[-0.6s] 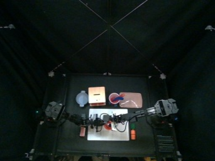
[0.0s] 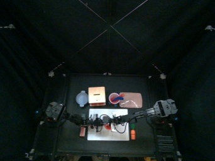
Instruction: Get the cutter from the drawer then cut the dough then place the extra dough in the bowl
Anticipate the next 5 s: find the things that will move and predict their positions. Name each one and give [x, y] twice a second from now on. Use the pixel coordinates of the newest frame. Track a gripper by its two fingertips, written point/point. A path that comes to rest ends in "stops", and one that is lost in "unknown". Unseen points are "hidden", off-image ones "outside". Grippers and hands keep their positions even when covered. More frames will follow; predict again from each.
red round cutter: [109, 125] [112, 124] [116, 122] [119, 121] stops
right gripper: [109, 125]/[109, 123] [112, 124]/[112, 121] [116, 122]/[116, 120] [119, 121]/[119, 118] stops

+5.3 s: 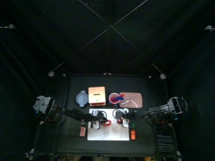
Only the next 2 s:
red dough: [106, 123] [100, 105] [88, 96] [86, 98] [84, 99]
left gripper: [107, 121]/[106, 119] [101, 104]/[100, 102] [88, 95]/[88, 93] [85, 97]/[87, 94] [84, 98]/[87, 94]

